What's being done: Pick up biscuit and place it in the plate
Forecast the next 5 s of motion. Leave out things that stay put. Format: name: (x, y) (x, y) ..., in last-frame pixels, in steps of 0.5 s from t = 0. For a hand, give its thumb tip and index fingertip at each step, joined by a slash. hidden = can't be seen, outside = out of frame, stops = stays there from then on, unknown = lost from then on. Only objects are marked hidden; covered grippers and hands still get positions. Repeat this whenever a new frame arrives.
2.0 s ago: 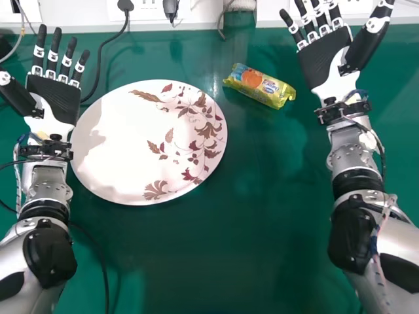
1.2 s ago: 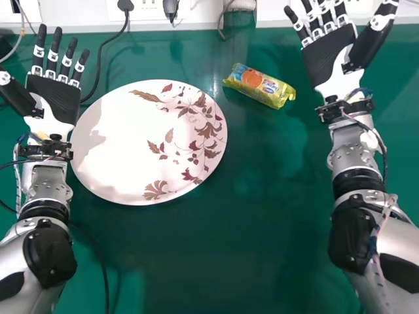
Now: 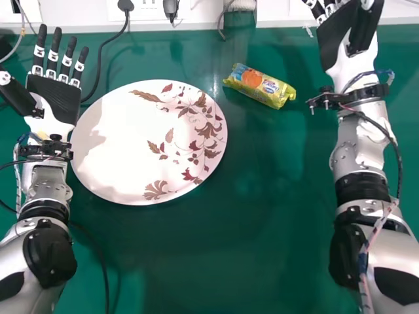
left robot hand: (0, 63)/(43, 26) (0, 62)/(44, 26) (0, 62)/(43, 25) (0, 62)/(41, 24) (0, 62)/(44, 26) (0, 60)/(52, 26) stops
right robot hand: (369, 0)/(340, 0) (346, 0)/(329, 0) (301, 0)/(303, 0) (272, 1)/(282, 0) (250, 7)/(267, 0) (231, 31)/(252, 0) (224, 40)/(244, 0) (220, 49)/(239, 3) (217, 62)/(236, 10) (221, 69)/(243, 23) (225, 77)/(247, 37)

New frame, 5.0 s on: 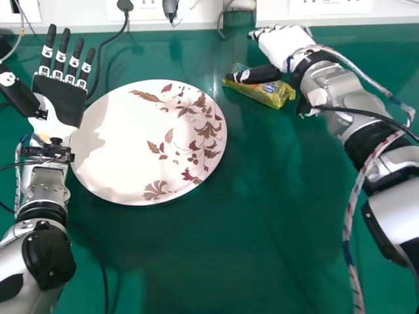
left robot hand: (0, 60)/(53, 25) (0, 60)/(53, 25) (0, 60)/(53, 25) (0, 59)/(52, 24) (0, 58)/(51, 23) (0, 58)/(54, 24) (0, 59)/(55, 24) (0, 61)/(51, 25) (0, 61)/(50, 25) (0, 63)/(47, 22) (0, 65)/(43, 22)
right robot hand: (225, 77)/(247, 37) (228, 83)/(251, 46) (232, 90)/(254, 55) (234, 97)/(257, 63) (233, 103)/(256, 69) (234, 106)/(257, 71) (236, 106)/(260, 73) (240, 103)/(262, 73) (247, 98)/(264, 75) (248, 93)/(266, 74) (249, 92)/(266, 73)

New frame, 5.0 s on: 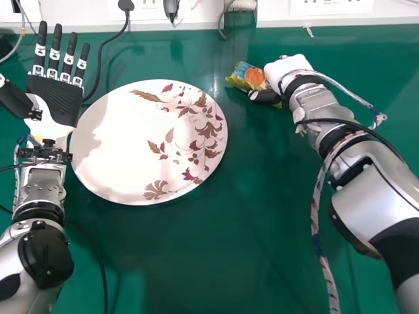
yellow biscuit packet: (263, 84) (266, 82) (266, 78) (266, 75) (260, 62) (254, 48) (244, 38) (218, 43) (185, 63) (157, 98) (155, 114)
left robot hand: (0, 65)/(43, 22) (0, 65)/(44, 23) (0, 66)/(47, 24) (0, 67)/(50, 26) (0, 67)/(49, 26) (0, 67)/(47, 27) (0, 67)/(45, 27) (0, 69)/(40, 25) (0, 73)/(37, 27) (0, 78)/(31, 30) (0, 80)/(23, 27)
right robot hand: (249, 92)/(266, 73) (251, 88)/(270, 71) (251, 84)/(271, 68) (250, 81)/(270, 65) (244, 67)/(265, 50) (237, 54)/(260, 35) (228, 44)/(251, 23) (204, 51)/(225, 27) (174, 73)/(192, 48) (148, 109)/(162, 85) (144, 123)/(156, 88)

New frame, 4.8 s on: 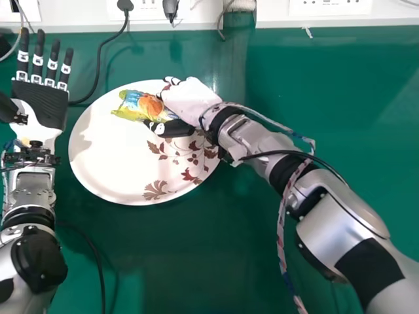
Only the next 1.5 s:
yellow biscuit packet: (154, 111) (156, 120) stops
right robot hand: (145, 122)/(158, 99) (143, 124)/(152, 73) (194, 55)/(197, 48) (234, 0)/(232, 27)

